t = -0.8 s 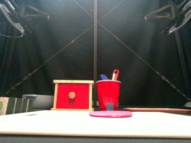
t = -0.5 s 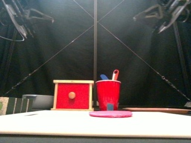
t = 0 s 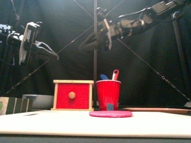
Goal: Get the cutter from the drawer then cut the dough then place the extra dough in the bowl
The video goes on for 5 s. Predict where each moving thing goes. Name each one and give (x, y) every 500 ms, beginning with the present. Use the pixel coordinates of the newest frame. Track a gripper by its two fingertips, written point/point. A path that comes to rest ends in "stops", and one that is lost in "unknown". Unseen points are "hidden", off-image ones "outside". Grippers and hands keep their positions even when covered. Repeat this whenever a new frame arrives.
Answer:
red drawer with wooden knob: (73, 96) (73, 96) (73, 96) (73, 96) (73, 96) (73, 96) (73, 96) (73, 96) (71, 96) (70, 96) (68, 96)
robot's left gripper: (55, 53)/(55, 53) (55, 68)/(55, 68) (61, 75)/(61, 75) (64, 83)/(69, 77) (58, 91)/(70, 80) (61, 95)/(73, 85) (64, 95)/(75, 87) (64, 95)/(73, 89) (62, 95)/(71, 87) (60, 94)/(69, 86) (58, 94)/(67, 85)
robot's right gripper: (86, 40)/(87, 40) (75, 76)/(75, 76) (78, 81)/(78, 81) (78, 81)/(78, 81) (78, 81)/(78, 81) (77, 81)/(77, 81) (77, 81)/(77, 81) (76, 81)/(76, 81) stops

